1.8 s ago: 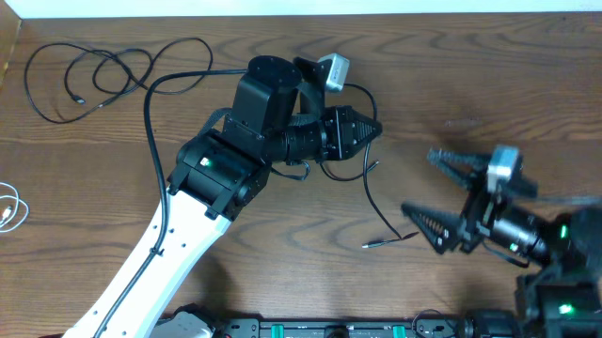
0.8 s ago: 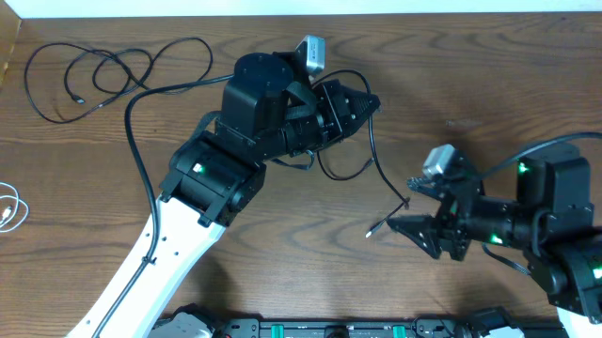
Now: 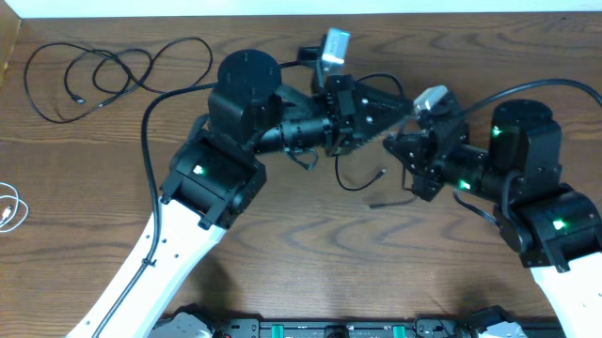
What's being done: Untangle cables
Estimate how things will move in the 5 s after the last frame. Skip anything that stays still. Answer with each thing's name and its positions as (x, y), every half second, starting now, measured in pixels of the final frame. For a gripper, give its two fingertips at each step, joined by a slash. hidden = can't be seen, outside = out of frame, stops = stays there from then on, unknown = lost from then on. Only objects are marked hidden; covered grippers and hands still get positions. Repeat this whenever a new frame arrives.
short black cable: (375, 143) (393, 131) (397, 126) (401, 121) (405, 119) (400, 133) (366, 155) (374, 145) (360, 145) (346, 144) (352, 158)
robot's left gripper: (418, 118)/(419, 117) (444, 140)/(445, 140) (449, 137)/(450, 136) (455, 129)/(455, 128) (455, 127)/(455, 126) (455, 129)/(455, 128) (391, 95)/(392, 93) (281, 117)/(282, 115) (237, 155)/(262, 129) (236, 154)/(264, 133) (227, 163)/(256, 140)
robot's right gripper: (383, 141)/(383, 141) (357, 143)/(388, 117) (349, 147)/(380, 115) (329, 137)/(355, 106) (330, 108)/(332, 106) (328, 102)/(328, 102) (352, 109)/(352, 109) (365, 120)/(365, 120) (363, 113)/(363, 113) (335, 123)/(335, 123) (366, 160)/(383, 163)

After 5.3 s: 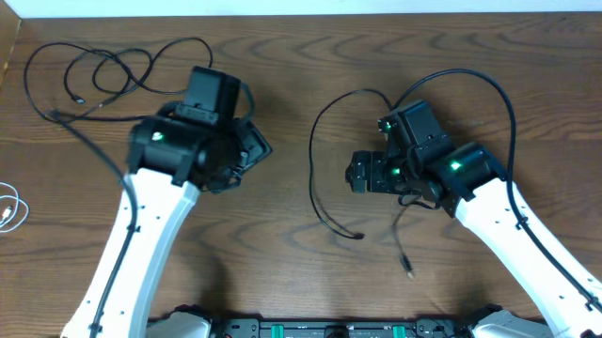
short black cable: (361, 166) (379, 169) (379, 169) (379, 169) (379, 169) (379, 169) (379, 169) (377, 169) (363, 168) (338, 168) (326, 164)
robot's left gripper: (234, 165)/(264, 144) (280, 170)/(313, 162) (326, 166)/(361, 174) (333, 180)/(368, 193) (373, 203)/(402, 218) (393, 220)/(423, 235) (395, 225)/(417, 238) (392, 233)/(394, 234) (378, 210)/(380, 211) (300, 200)/(302, 201) (272, 184)/(274, 186)
robot's right gripper: (348, 173)/(389, 176) (458, 133)/(507, 152) (518, 162)/(564, 198) (516, 167)/(562, 204) stops

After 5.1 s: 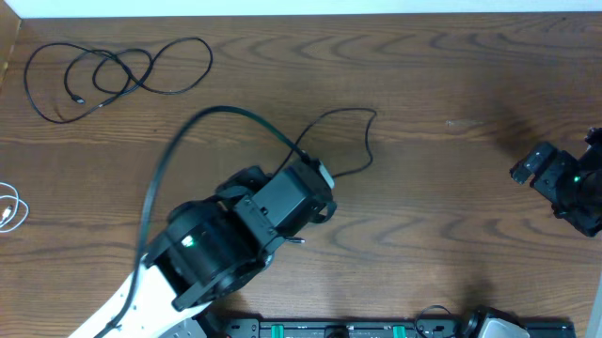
short black cable: (325, 162) (316, 156) (314, 137) (316, 129) stops
robot's left gripper: (272, 184)/(273, 186) (263, 154)/(263, 156) (268, 109)/(269, 110) (283, 130)/(290, 135) (273, 133)/(309, 142) (256, 107)/(296, 116) (222, 105)/(264, 106) (229, 107)/(266, 108) (242, 116)/(275, 119) (280, 127)/(311, 139) (266, 138)/(296, 152)

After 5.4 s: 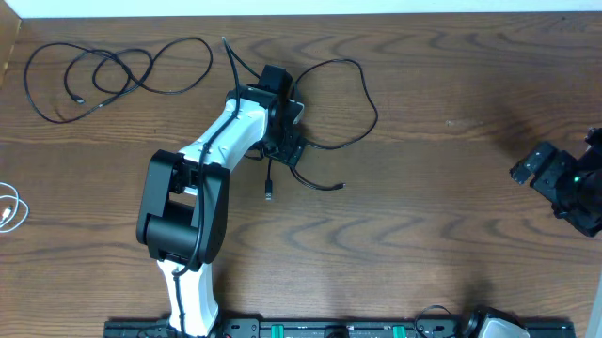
short black cable: (318, 131) (318, 131) (317, 125) (307, 109) (305, 113) (327, 154) (371, 192) (416, 230) (416, 226) (400, 207) (386, 187)
robot's left gripper: (267, 144)/(297, 158) (276, 144)/(294, 152) (285, 148)/(286, 148) (283, 119)/(285, 119) (268, 112)/(270, 112) (320, 173)/(322, 174) (371, 242)/(372, 244) (381, 262)/(382, 265) (372, 206)/(373, 208) (349, 219)/(351, 221) (293, 180)/(295, 180)
robot's right gripper: (516, 167)/(562, 204) (516, 167)/(562, 204) (516, 167)/(562, 204) (516, 167)/(562, 204) (516, 167)/(562, 204) (516, 167)/(562, 204) (516, 167)/(562, 204) (505, 155)/(542, 195) (456, 166)/(496, 191) (449, 176)/(469, 186) (475, 177)/(475, 177)

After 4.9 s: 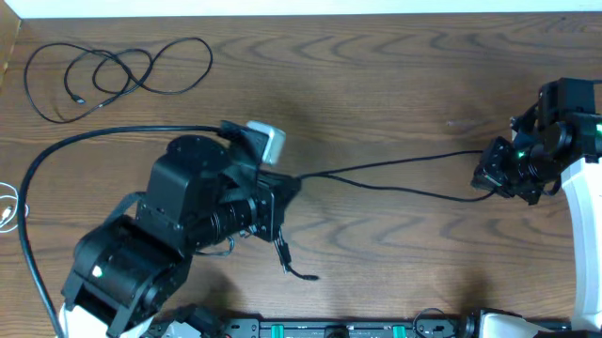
short black cable: (386, 190) (386, 171) (379, 164) (367, 165) (355, 165) (350, 165) (347, 164) (344, 169) (342, 175) (340, 178) (339, 181)
robot's left gripper: (298, 183)/(300, 184) (283, 159)/(285, 159) (287, 144)/(289, 143) (305, 132)/(307, 132) (321, 142)/(322, 142) (298, 146)/(300, 145) (292, 149)/(294, 148) (299, 148)/(301, 147) (314, 149)/(315, 148) (328, 151)/(330, 150) (336, 154)/(337, 152)
robot's right gripper: (475, 180)/(475, 180) (470, 161)/(470, 161) (420, 157)/(420, 157) (365, 167)/(365, 167) (345, 166)/(347, 166) (340, 159)/(387, 167) (347, 156)/(395, 165) (327, 162)/(370, 163) (305, 182)/(344, 168) (305, 185)/(332, 172) (314, 180)/(323, 176)

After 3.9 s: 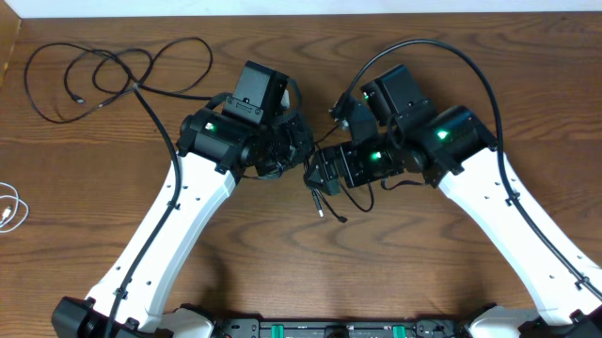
short black cable: (342, 175) (341, 177) (339, 180) (338, 183) (339, 183) (331, 174) (294, 176) (301, 189) (321, 188) (352, 196) (371, 202)
robot's left gripper: (313, 149)/(315, 148) (324, 150)/(325, 149) (336, 154)/(337, 152) (327, 154)/(336, 146) (314, 150)/(329, 135) (254, 148)/(274, 122) (180, 175)/(196, 141) (185, 172)/(209, 144) (234, 164)/(265, 146) (229, 164)/(261, 145) (266, 156)/(301, 150)
robot's right gripper: (308, 178)/(348, 167) (304, 187)/(334, 172) (312, 182)/(325, 175) (318, 177)/(321, 176) (324, 173)/(324, 173) (315, 145)/(316, 145) (253, 169)/(268, 167) (305, 173)/(352, 169) (337, 173)/(387, 173) (344, 185)/(394, 181) (406, 132)/(455, 148)

